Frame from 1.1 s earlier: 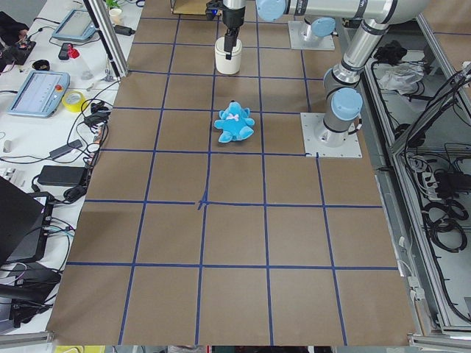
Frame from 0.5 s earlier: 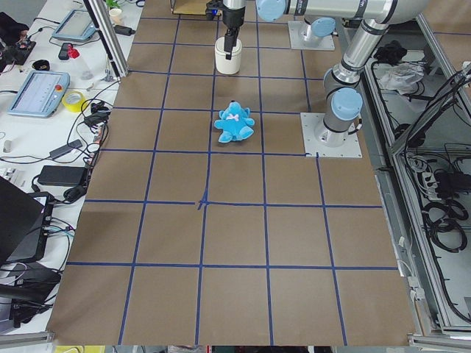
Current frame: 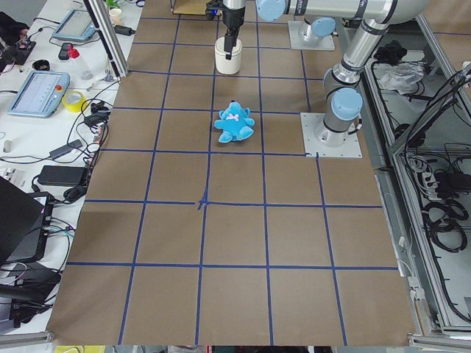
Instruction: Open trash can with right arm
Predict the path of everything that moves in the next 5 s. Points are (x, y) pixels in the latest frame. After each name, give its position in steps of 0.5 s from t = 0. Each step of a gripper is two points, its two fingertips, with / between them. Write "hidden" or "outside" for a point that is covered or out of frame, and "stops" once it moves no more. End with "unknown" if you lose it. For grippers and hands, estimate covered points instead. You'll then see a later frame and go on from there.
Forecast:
right gripper: (230, 26)/(230, 26) (230, 26)/(230, 26) (230, 26)/(230, 26) (230, 27)/(230, 27) (230, 27)/(230, 27) (230, 27)/(230, 27) (230, 30)/(230, 30) (230, 34)/(230, 34) (230, 37)/(230, 37) stops

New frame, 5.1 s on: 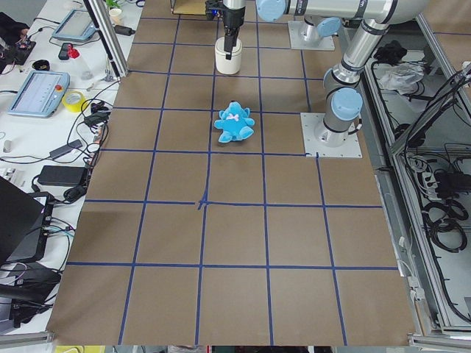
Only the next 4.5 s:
right gripper: (230, 41)/(230, 41) (230, 41)/(230, 41) (230, 40)/(230, 40) (230, 37)/(230, 37) (230, 33)/(230, 33) stops

